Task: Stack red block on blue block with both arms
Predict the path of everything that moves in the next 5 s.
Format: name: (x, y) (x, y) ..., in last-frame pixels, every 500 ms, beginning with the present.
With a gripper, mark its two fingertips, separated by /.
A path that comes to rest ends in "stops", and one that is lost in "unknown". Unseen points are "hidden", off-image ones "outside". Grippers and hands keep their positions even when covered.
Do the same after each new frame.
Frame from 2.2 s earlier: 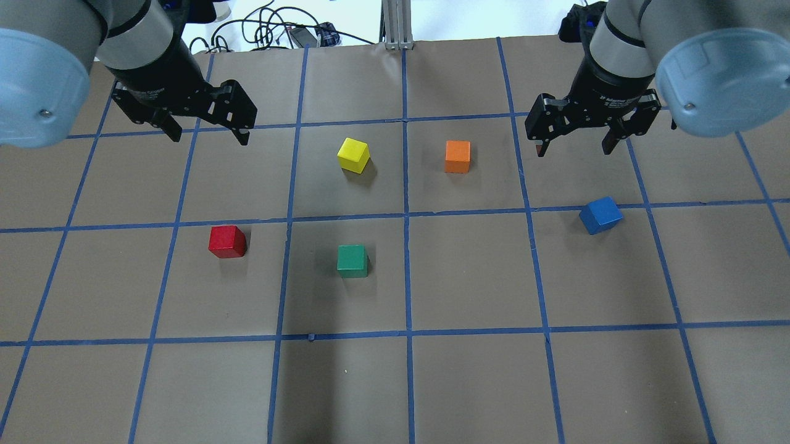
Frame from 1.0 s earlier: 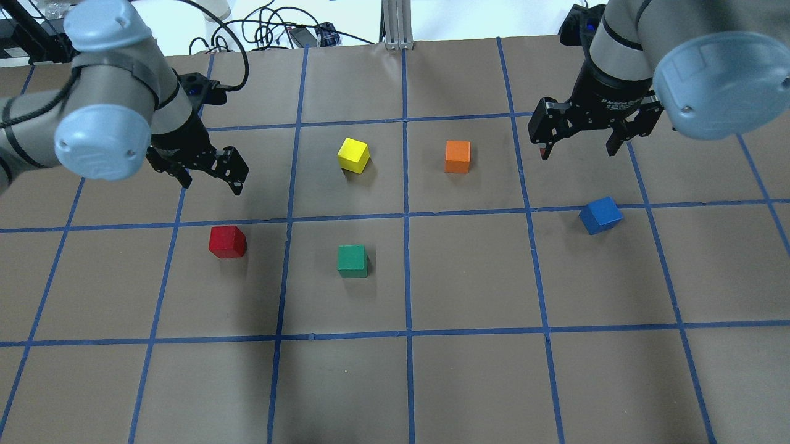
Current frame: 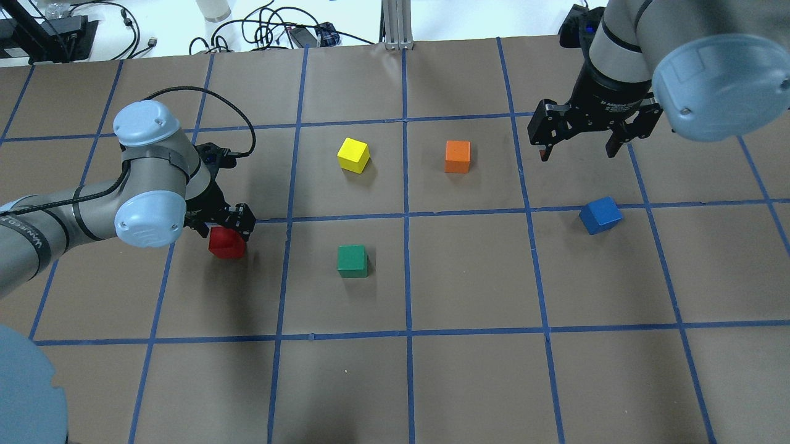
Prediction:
red block: (227, 242) (234, 228) (306, 195) (375, 192) (400, 196) (407, 198) stops
robot's left gripper: (209, 235)/(247, 238) (223, 227)/(248, 228) (294, 188)/(319, 189) (374, 183)/(399, 182) (394, 198)/(419, 197) (380, 182)/(422, 182) (326, 159)/(372, 163) (233, 139)/(285, 147) (182, 130)/(240, 138) (187, 125)/(244, 133) (175, 138)/(234, 146)
robot's right gripper: (545, 156)/(606, 152) (545, 156)/(606, 153) (545, 157)/(606, 153) (545, 157)/(606, 154) (545, 157)/(605, 154) (545, 157)/(606, 153) (545, 150)/(607, 148) (525, 141)/(583, 139) (472, 143)/(525, 137) (426, 160)/(473, 147) (404, 183)/(446, 167)

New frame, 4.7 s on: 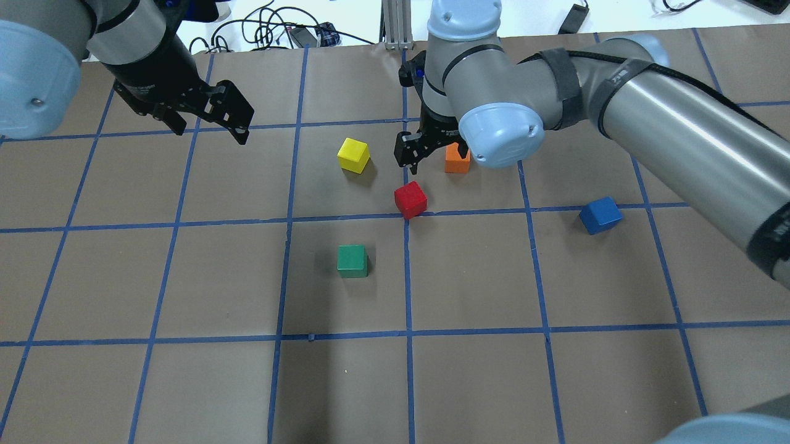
red block: (411, 200) (411, 200) (411, 200) (412, 200) (418, 196) (432, 183) (493, 161) (558, 159) (600, 172) (611, 178) (612, 185)
robot's left gripper: (185, 131)/(243, 139) (173, 141)/(233, 148) stops
robot's right gripper: (415, 170)/(460, 155) (400, 188)/(441, 172) (394, 200)/(433, 183) (394, 206)/(432, 190) (399, 208)/(427, 196) (406, 197)/(430, 188) (477, 162)/(505, 156) (561, 161)/(590, 156) (596, 175)/(624, 168) (602, 182)/(628, 173) (601, 188)/(626, 179)

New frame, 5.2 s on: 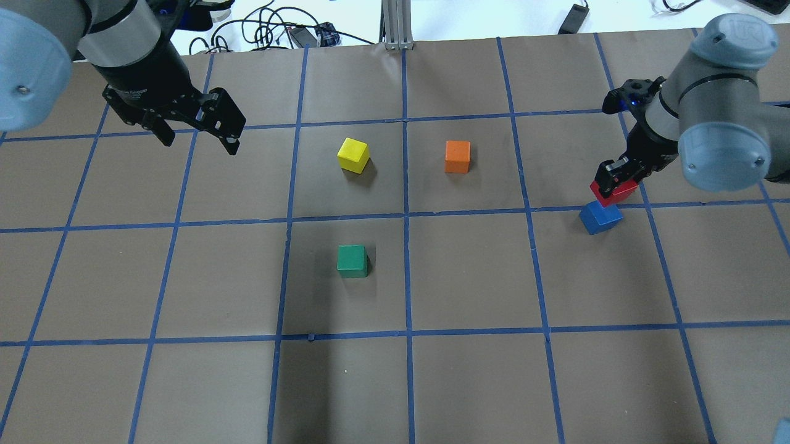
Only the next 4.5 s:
robot's right gripper: (605, 192)/(629, 183) (604, 199)/(629, 190) (603, 202)/(627, 194) (604, 204)/(628, 196) (603, 204)/(628, 196) (599, 202)/(641, 188) (607, 184)/(656, 174) (566, 157)/(622, 149) (547, 154)/(609, 148) (548, 154)/(611, 148)

